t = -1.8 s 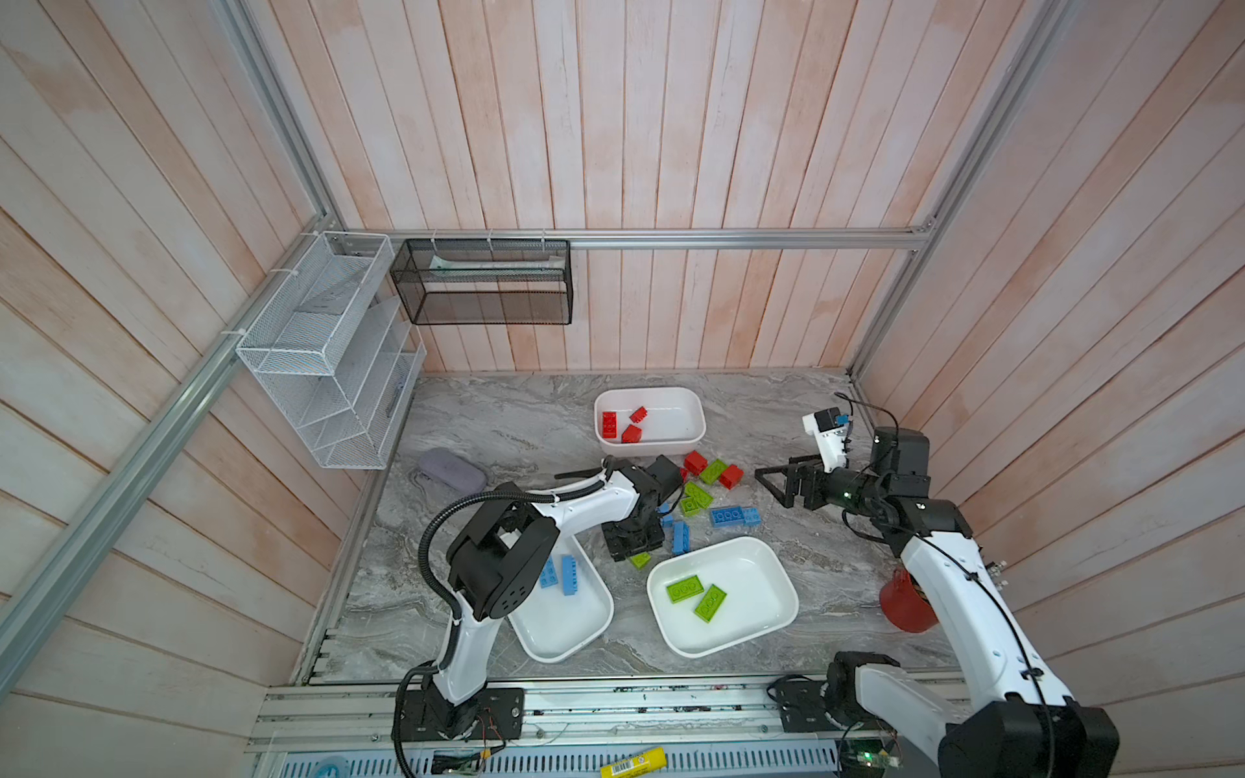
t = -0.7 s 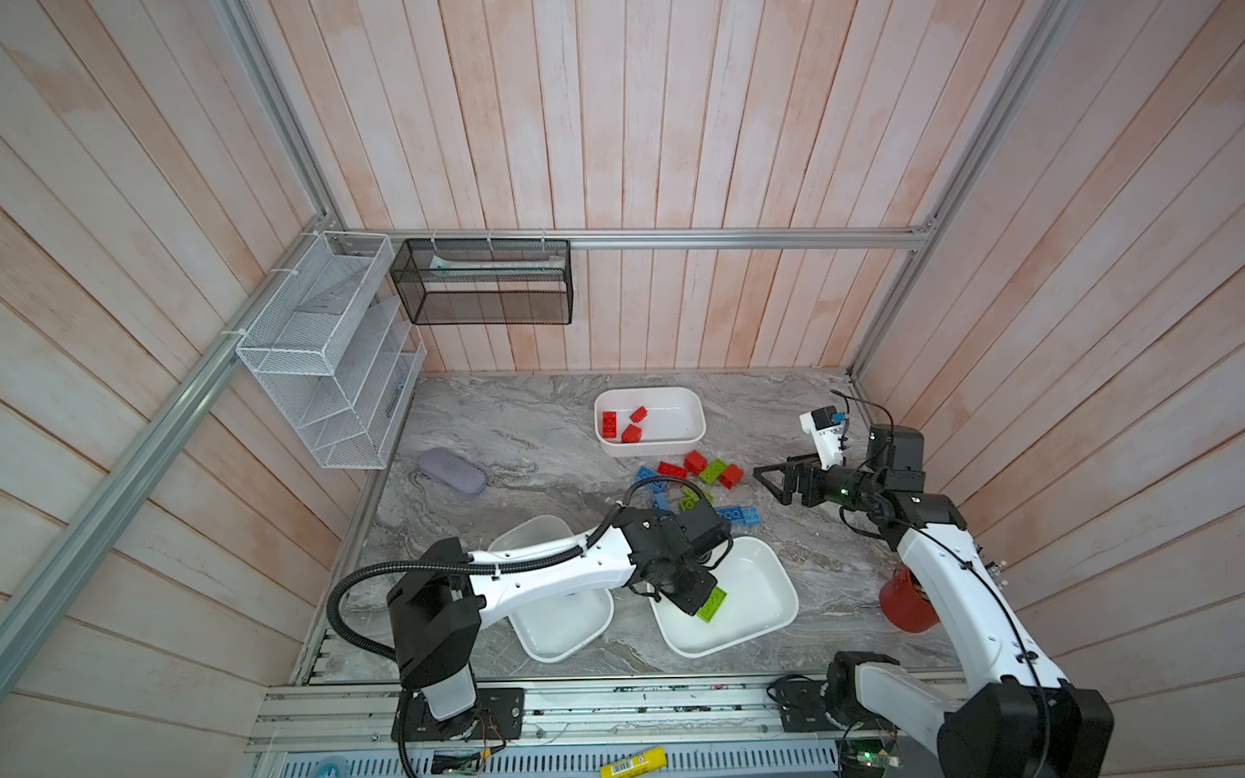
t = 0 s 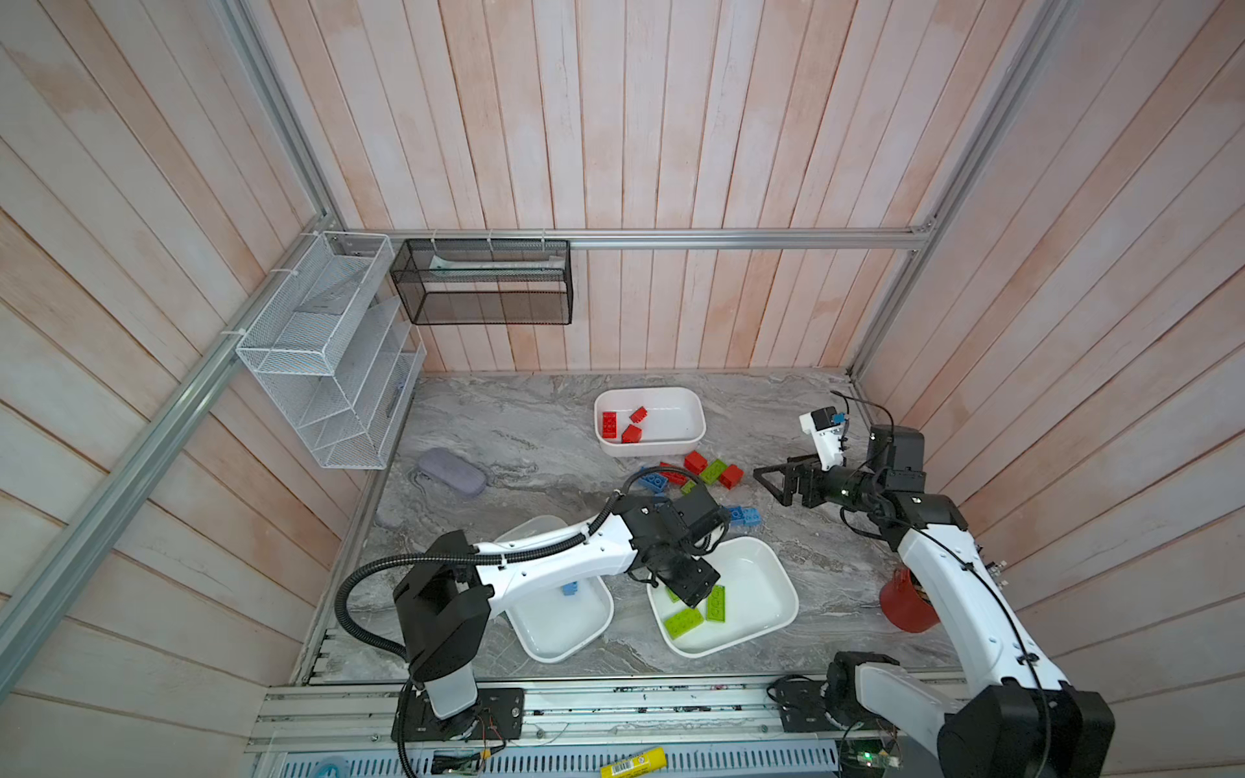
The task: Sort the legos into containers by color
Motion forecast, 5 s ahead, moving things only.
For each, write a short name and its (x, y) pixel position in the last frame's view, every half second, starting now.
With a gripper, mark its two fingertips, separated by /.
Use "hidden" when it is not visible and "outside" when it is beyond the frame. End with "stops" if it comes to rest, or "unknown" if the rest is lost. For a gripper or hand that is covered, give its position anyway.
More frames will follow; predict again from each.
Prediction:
red lego brick: hidden (646, 525) hidden hidden (644, 492) hidden hidden hidden hidden hidden hidden
robot's left gripper: (678, 567)/(707, 594) (638, 498)/(672, 504) (630, 525)/(655, 529) (639, 525)/(650, 527) (645, 430)/(656, 431) (638, 427)/(648, 428) (641, 420)/(668, 423) (634, 449)/(665, 441) (638, 499)/(660, 480) (635, 487)/(654, 467) (636, 487)/(653, 469)

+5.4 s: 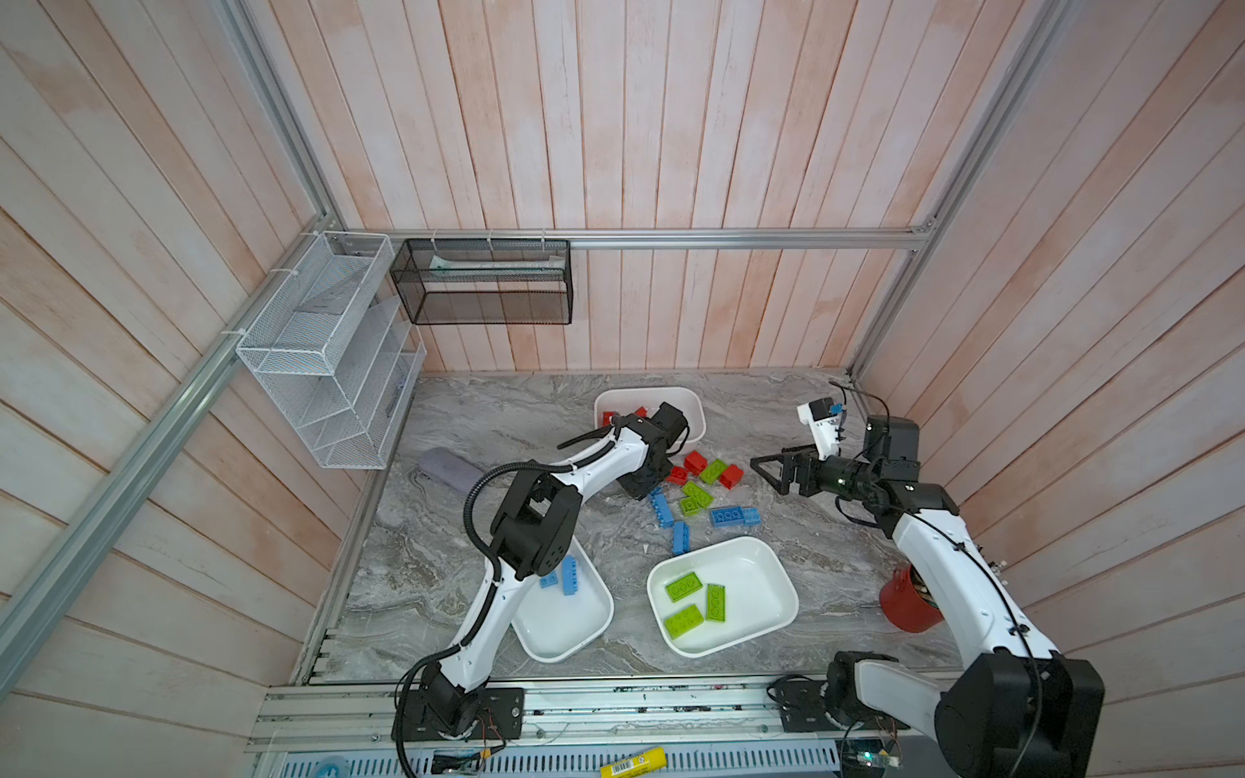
blue lego brick: (654, 486) (630, 488) hidden (525, 587) (520, 586) hidden hidden hidden hidden (519, 585) (519, 585)
blue lego brick: (663, 512) (663, 512) (663, 512) (663, 512) (663, 512) (663, 512) (662, 513) (650, 517) (591, 565) (551, 599) (545, 603)
robot's left gripper: (637, 492)/(652, 479) (627, 490)/(640, 483) (557, 550)/(574, 546) (521, 582)/(544, 575) (585, 518)/(623, 507) (644, 514)/(678, 510) (648, 513)/(670, 509) (645, 514)/(656, 513) (575, 539)/(587, 537) (542, 600)/(555, 599) (564, 525)/(600, 519)

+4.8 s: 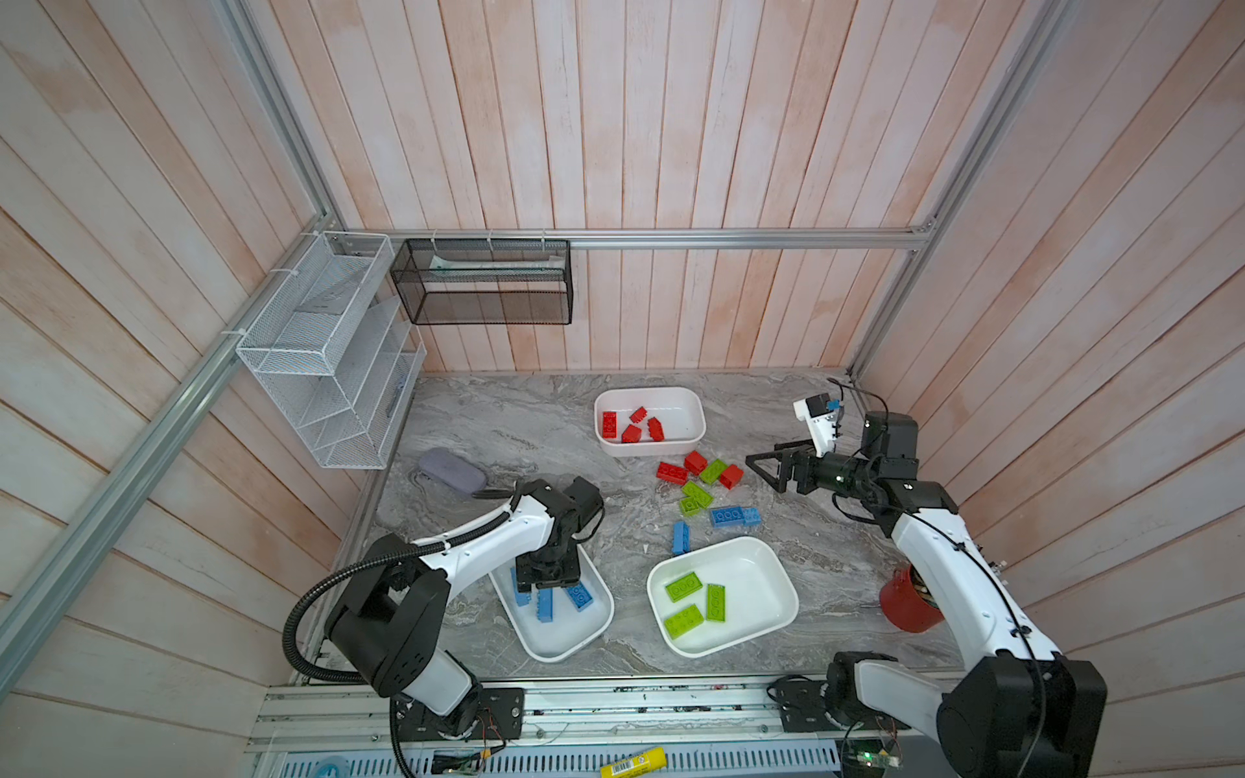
blue lego brick: (681, 537) (681, 537) (681, 537) (680, 537) (668, 536) (607, 553) (559, 614) (557, 619) stops
robot's left gripper: (531, 589)/(561, 585) (627, 505)/(667, 502) (672, 526)/(705, 527) (668, 534)/(693, 536) (667, 532)/(678, 533) (596, 541)/(609, 541) (550, 615)/(567, 613) (554, 535)/(599, 527) (587, 463)/(629, 452) (579, 476)/(615, 460) (577, 479)/(612, 462)
robot's right gripper: (748, 459)/(775, 449) (748, 458)/(775, 449) (752, 459)/(781, 450) (755, 461)/(785, 452) (755, 461)/(785, 452) (741, 469)/(768, 459) (725, 480)/(749, 468) (722, 477)/(747, 466) (680, 475)/(704, 452) (661, 485)/(676, 459) (665, 484)/(677, 460)

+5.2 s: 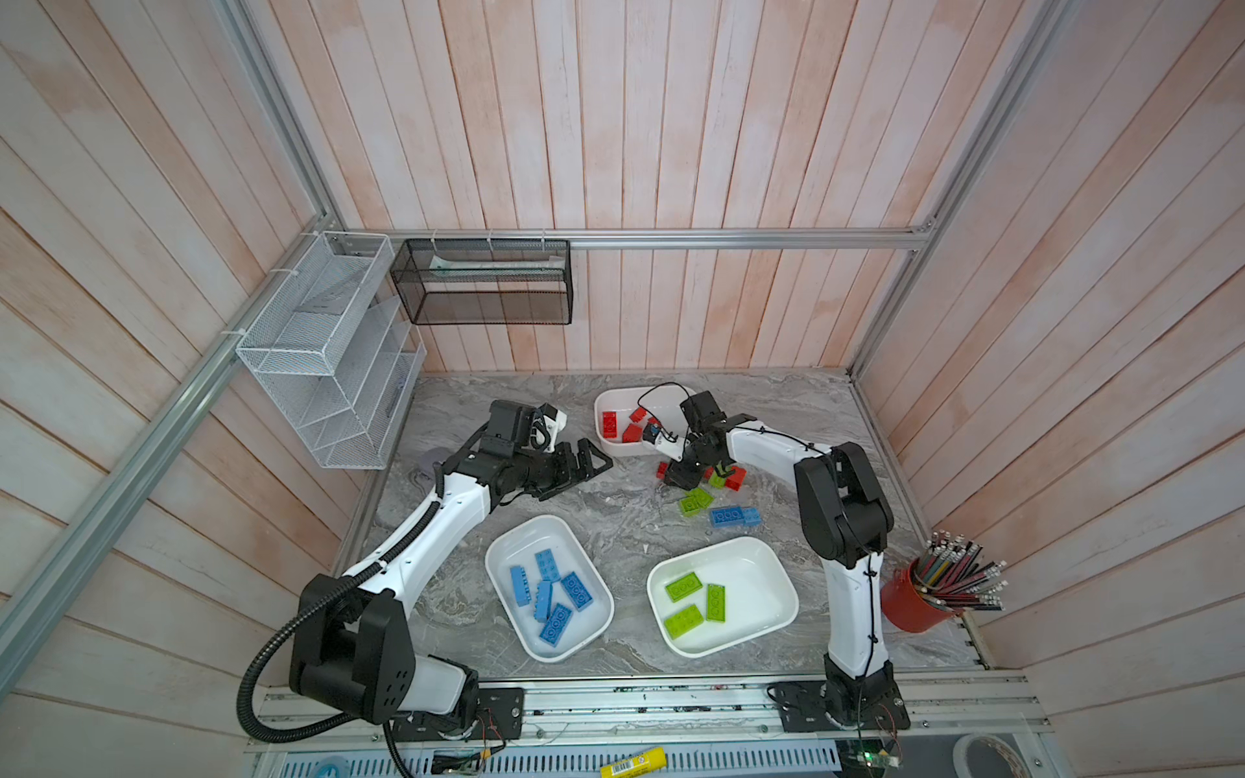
red lego brick: (671, 473) (666, 451) (665, 418) hidden (675, 412) (675, 412) (675, 412) (675, 412) (669, 412) (659, 410) (654, 410)
red lego brick: hidden hidden (702, 467) (702, 467) (702, 467) (702, 467) (702, 466) (701, 440) (691, 419) (675, 416) (677, 414)
robot's right gripper: (665, 483)/(674, 464) (659, 473)/(665, 462) (659, 414)/(666, 404) (657, 414)/(675, 397) (694, 461)/(712, 439) (696, 474)/(711, 454) (697, 471)/(707, 458) (697, 457)/(704, 447) (671, 406)/(679, 397) (656, 406)/(672, 391) (672, 437)/(695, 424)

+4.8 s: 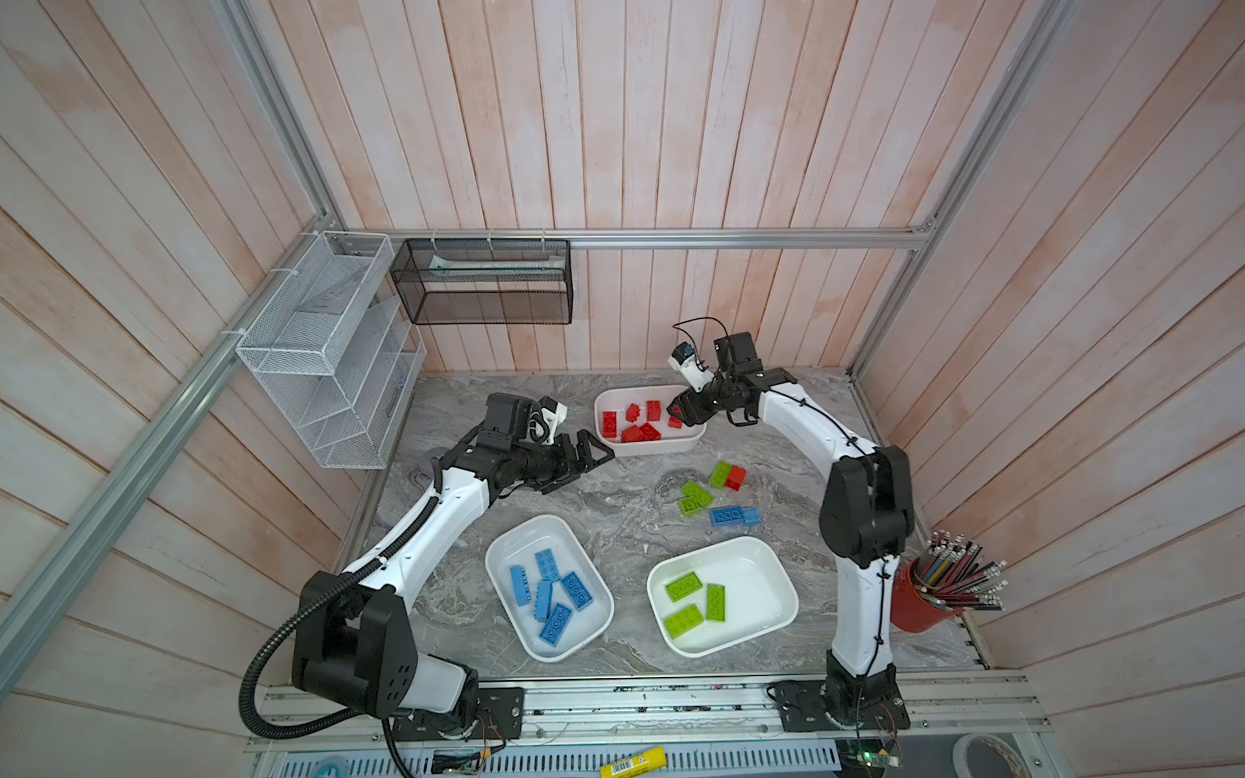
green lego brick: (694, 504) hidden (694, 504) hidden hidden hidden hidden hidden hidden hidden (700, 595)
robot's right gripper: (666, 411)/(686, 396) (675, 505)/(700, 496) (679, 536)/(706, 529) (678, 519)/(702, 512) (682, 505)/(695, 501) (688, 521)/(699, 512) (709, 599)/(711, 583) (694, 604)/(696, 573) (686, 494)/(705, 471) (693, 502)/(710, 480) (682, 494)/(696, 474)

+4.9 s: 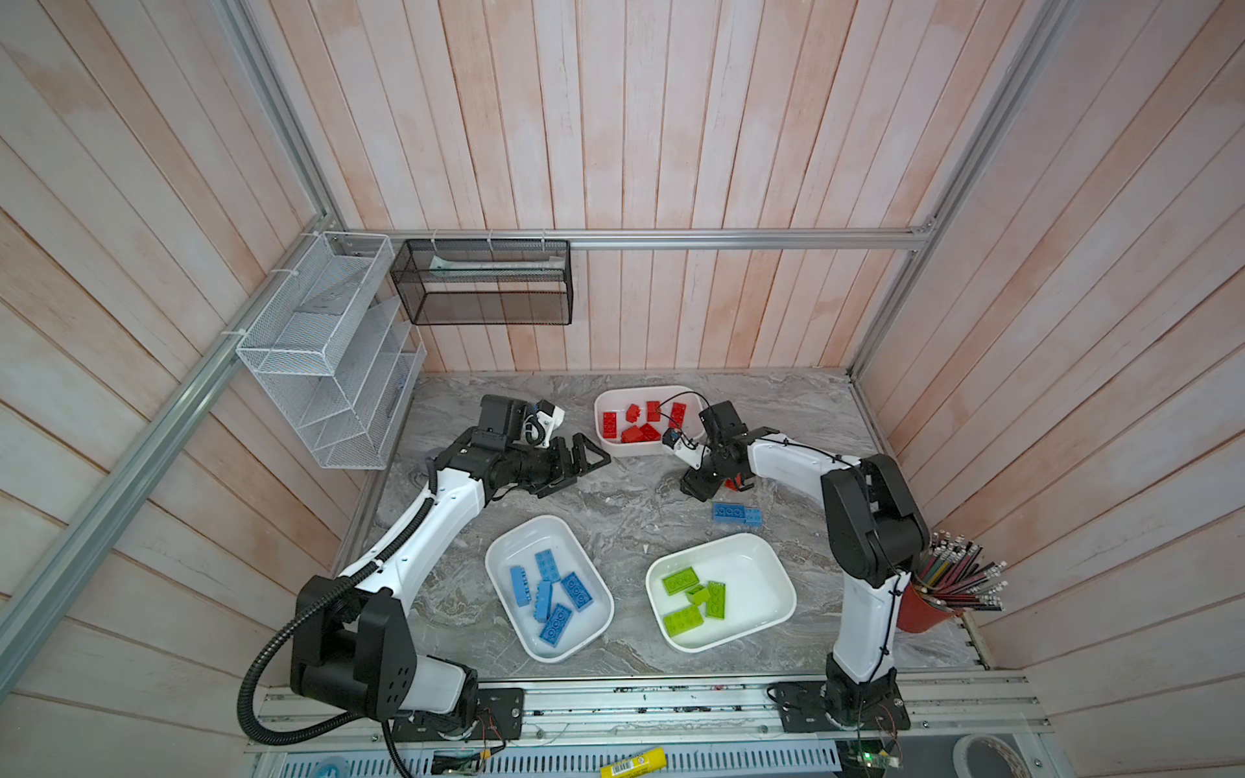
small red lego brick: (735, 477) hidden hidden (735, 477) (735, 477) (735, 477) (735, 477) (732, 477) hidden hidden (706, 414)
green lego brick: hidden hidden (704, 475) (726, 532) (733, 569) stops
robot's right gripper: (682, 490)/(696, 469) (691, 504)/(701, 489) (698, 499)/(705, 489) (719, 536)/(724, 522) (737, 589)/(743, 569) (739, 486)/(759, 468) (731, 468)/(756, 460) (729, 487)/(745, 469) (726, 489)/(738, 471) (723, 482)/(732, 470) (714, 431)/(724, 416)

